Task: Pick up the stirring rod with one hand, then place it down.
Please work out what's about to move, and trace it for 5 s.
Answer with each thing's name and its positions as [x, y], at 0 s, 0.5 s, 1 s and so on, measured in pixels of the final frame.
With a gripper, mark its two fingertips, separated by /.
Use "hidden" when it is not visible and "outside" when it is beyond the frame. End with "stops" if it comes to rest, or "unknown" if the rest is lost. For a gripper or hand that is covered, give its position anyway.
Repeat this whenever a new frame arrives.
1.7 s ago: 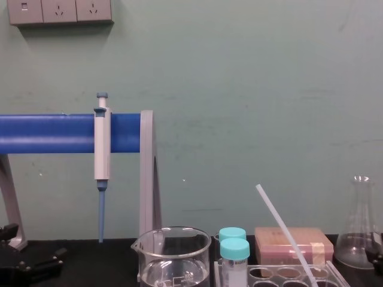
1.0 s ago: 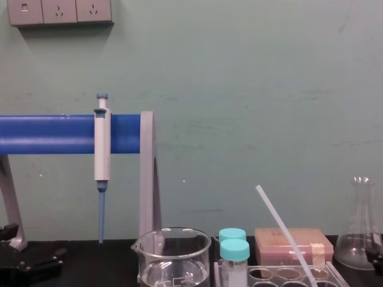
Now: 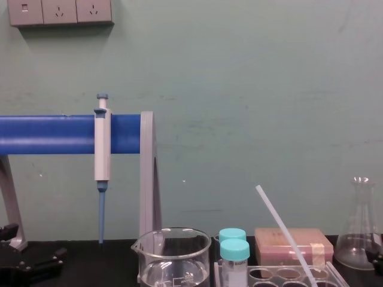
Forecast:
right gripper: [367, 252]/[382, 227] [367, 252]/[382, 227] [366, 248]/[382, 223] [344, 233]/[375, 205] [311, 222]/[347, 194] [280, 218]/[310, 191] [257, 217]/[283, 192] [249, 222]/[274, 197] [248, 224]/[272, 200] [248, 223]/[271, 200] [252, 218]/[266, 204]

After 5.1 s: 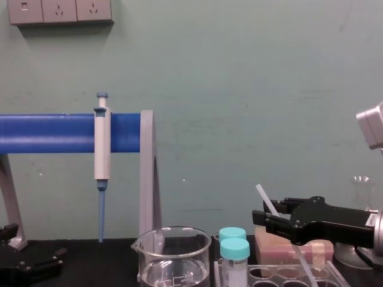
translucent white stirring rod: [294, 245] [296, 243] [297, 233] [299, 197] [307, 168] [327, 174] [339, 179] stops
right gripper: [254, 216]/[265, 206] [258, 213]/[264, 206] [260, 199]/[264, 195] [263, 156]/[267, 152] [275, 125]/[281, 120] [300, 128]/[308, 124] [314, 131]/[323, 127] stops

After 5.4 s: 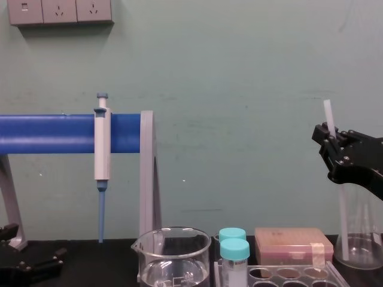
translucent white stirring rod: [340, 180] [340, 180] [340, 180] [340, 180] [332, 183] [322, 187] [312, 192] [307, 200] [307, 213] [308, 225] [308, 229]
right gripper: [315, 132]/[324, 128] [315, 132]/[324, 128] [315, 132]/[324, 128] [315, 132]/[324, 128] [307, 135]/[316, 131] [298, 139]/[306, 136] [288, 145]/[296, 141] [283, 155]/[290, 151] [282, 168]/[289, 165] [282, 182]/[289, 178] [282, 187]/[289, 184]

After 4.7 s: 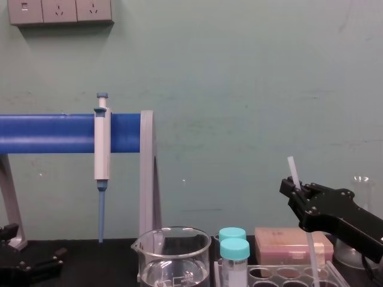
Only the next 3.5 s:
translucent white stirring rod: [308, 228] [309, 230] [308, 231] [300, 235] [294, 245] stops
right gripper: [281, 185]/[289, 182] [282, 188]/[289, 185] [281, 190]/[290, 185] [272, 191]/[294, 182] [268, 191]/[304, 177] [282, 176]/[323, 164] [296, 161]/[342, 150] [317, 180]/[364, 172]

